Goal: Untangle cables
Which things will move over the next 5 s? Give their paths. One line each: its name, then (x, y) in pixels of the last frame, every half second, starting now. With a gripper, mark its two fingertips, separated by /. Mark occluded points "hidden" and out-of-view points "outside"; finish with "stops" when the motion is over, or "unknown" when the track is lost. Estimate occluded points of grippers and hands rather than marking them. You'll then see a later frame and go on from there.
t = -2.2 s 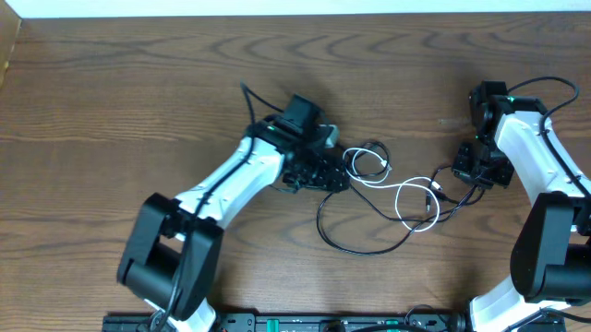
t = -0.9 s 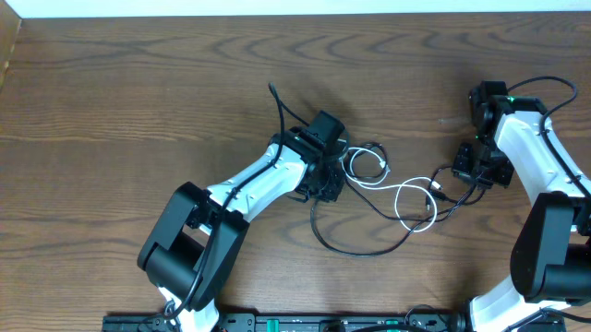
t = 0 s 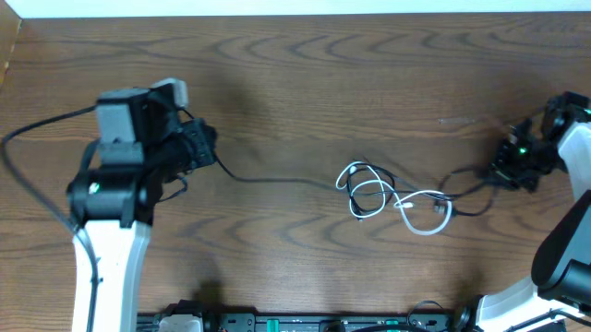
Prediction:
white cable: (393, 198) (371, 191) (371, 191) (371, 191) (366, 186) (332, 172) (328, 162) (333, 160) (334, 161) (343, 169) (347, 171)
long black cable: (314, 183) (329, 195) (327, 184) (327, 184) (325, 180) (284, 173) (276, 175) (280, 174) (278, 169) (280, 166) (283, 166)
short black cable: (382, 188) (363, 184) (363, 184) (363, 183) (357, 170) (332, 151) (329, 136) (334, 126) (335, 118) (338, 120) (338, 121)
robot's left gripper: (213, 132)/(215, 132) (250, 146)/(278, 143) (339, 173)/(366, 170) (356, 186)/(382, 171) (371, 170)/(372, 169) (331, 111)/(332, 110) (351, 112)/(352, 112) (354, 106)/(355, 106) (364, 87)/(365, 86) (366, 82)/(367, 82) (366, 82)/(367, 82)
robot's right gripper: (475, 175)/(480, 179) (425, 162)/(436, 166) (427, 165)/(438, 168) (427, 165)/(439, 169) (430, 168)/(441, 172) (439, 174)/(450, 178) (375, 169)/(385, 169) (360, 169)/(367, 167) (362, 173)/(372, 170) (372, 173)/(385, 171) (388, 167)/(404, 171)

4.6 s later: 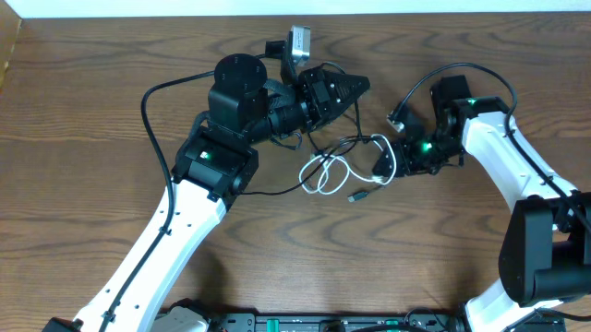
white cable: (344, 170) (347, 172) (342, 169) (281, 145) (308, 157) (334, 176) (315, 182) (299, 194) (299, 194) (303, 191) (308, 188)
long black cable: (280, 166) (284, 166) (272, 166) (228, 157) (256, 169) (272, 181) (262, 184) (252, 191) (252, 191) (255, 189) (258, 187)
short black cable: (339, 120) (338, 122) (316, 130) (257, 127) (298, 127) (335, 125) (321, 133) (305, 145) (304, 146) (310, 146) (315, 146)
robot's left gripper: (366, 82)/(367, 82) (366, 83)/(367, 82) (317, 93)/(318, 92) (228, 91)/(229, 90) (330, 79)/(331, 79) (361, 86)/(362, 86) (358, 99)/(358, 99) (351, 109)/(352, 109) (347, 109)/(348, 109) stops
robot's right gripper: (375, 171)/(389, 170) (389, 170)/(403, 173) (459, 187)/(473, 191) (509, 198)/(521, 204) (407, 157)/(422, 162) (359, 164)/(379, 163) (329, 168)/(351, 163) (315, 173)/(337, 165) (314, 164)/(337, 157) (309, 157)/(330, 151) (318, 154)/(324, 153)

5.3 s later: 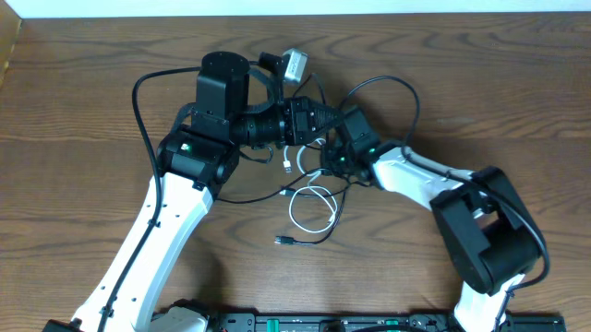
white cable: (310, 186) (398, 169) (505, 157) (543, 182) (548, 185) (552, 187) (552, 187) (552, 187) (554, 188) (557, 184) (557, 179)
short black cable: (319, 146) (305, 167) (279, 176) (277, 176) (277, 176) (277, 176) (277, 176) (277, 176) (277, 176) (282, 173) (294, 164)
robot's left gripper: (341, 115)/(342, 115) (271, 137)/(273, 137) (226, 135)/(227, 135) (241, 142)/(243, 141) (241, 142)/(243, 142) (241, 143)/(243, 142) (241, 143)/(243, 143) stops
robot's right gripper: (328, 159)/(328, 159) (446, 152)/(446, 152) (569, 141)/(569, 141) outside (571, 124)/outside (523, 173)/(523, 173) (528, 190)/(528, 190) (548, 206)/(548, 206) (563, 204)/(563, 204) outside (585, 138)/(589, 144)

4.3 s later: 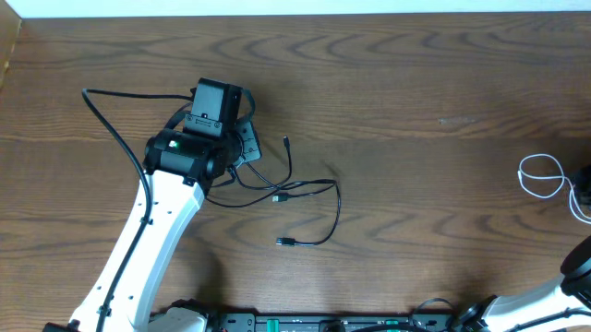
white cable: (557, 186) (557, 181) (557, 176) (557, 172) stops
long black cable: (252, 184) (254, 183) (255, 181) (257, 179) (262, 179) (266, 146) (265, 140) (263, 141) (260, 141) (259, 143) (282, 151)
short black cable: (277, 176) (289, 167) (301, 158) (313, 149) (308, 170) (303, 159) (307, 152) (308, 153) (308, 154) (309, 157) (324, 166)
robot's left gripper: (241, 143)/(243, 142) (240, 146)/(242, 146) (244, 145)/(245, 144) (311, 113)/(335, 115) (255, 161)/(275, 159) (257, 163)/(265, 163) (249, 166)/(265, 164) (253, 176)/(267, 174) stops
robot's right gripper: outside (565, 157)/(566, 158) (506, 142)/(524, 159) (398, 149)/(429, 148) (360, 169)/(390, 160) (325, 168)/(347, 153) (320, 140)/(348, 128) (331, 157)/(356, 150) (343, 164)/(359, 165) (348, 168)/(348, 168) (378, 159)/(378, 159)

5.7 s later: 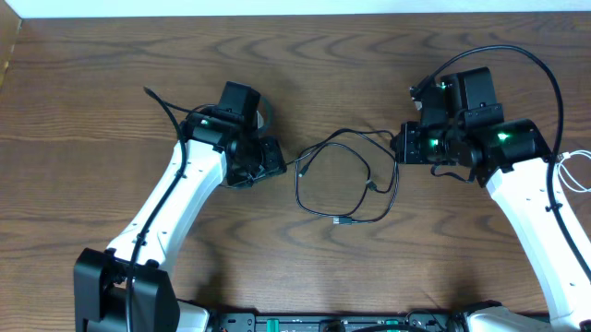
long black cable: (297, 156) (281, 157) (276, 158) (273, 158) (273, 158) (281, 172) (284, 171) (280, 167) (290, 164) (310, 162) (331, 158)
short black cable: (342, 173) (337, 168) (337, 164) (337, 161) (336, 161) (342, 143) (331, 149) (326, 145) (346, 142) (382, 141) (401, 143)
robot's left gripper: (262, 176)/(285, 169) (276, 181)/(297, 162) (280, 166)/(301, 146) (280, 159)/(303, 158) (286, 162)/(301, 166) (303, 171)/(305, 172) (325, 146)/(327, 147) (331, 131)/(332, 131) (325, 143)/(327, 142) (308, 161)/(314, 161) (298, 172)/(314, 173)
robot's right gripper: (392, 144)/(392, 144) (358, 133)/(358, 133) (343, 135)/(343, 135) (342, 138)/(342, 138) (342, 132)/(342, 132) (381, 113)/(382, 113) (364, 152)/(385, 146) (322, 183)/(337, 166) (329, 167)/(329, 167) (380, 143)/(380, 143) (382, 140)/(382, 140)

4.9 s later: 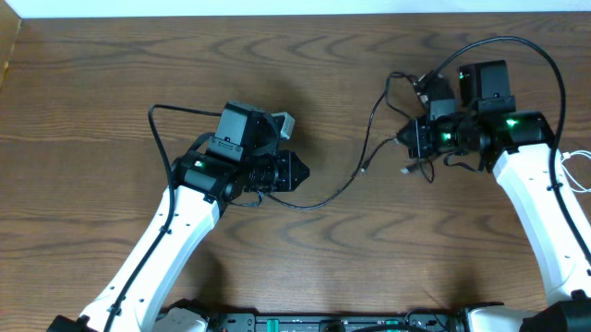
long black cable: (333, 157) (320, 161) (300, 165) (273, 169) (247, 169) (234, 160) (224, 155) (215, 153) (252, 152) (319, 140) (323, 143)
short black cable: (408, 142) (374, 148) (367, 150) (402, 145) (431, 141) (439, 136) (450, 131) (455, 129) (461, 126) (459, 119) (425, 140)
robot's left gripper: (303, 173)/(308, 173) (302, 152)/(333, 155) (319, 135)/(320, 135) (198, 141)/(199, 140) (176, 148)/(177, 147) (120, 144)/(121, 143) (107, 127)/(108, 126) (43, 169)/(43, 167) (75, 144)/(76, 134) (237, 122)/(261, 114) (294, 144)/(317, 139)
robot's right gripper: (398, 136)/(398, 136) (352, 150)/(352, 150) (365, 148)/(365, 148) (457, 136)/(457, 136) (485, 137)/(485, 137) (524, 133)/(524, 133) (512, 120)/(512, 120) (510, 122)/(510, 122) (509, 125)/(509, 125) (481, 119)/(481, 119) (390, 132)/(390, 132)

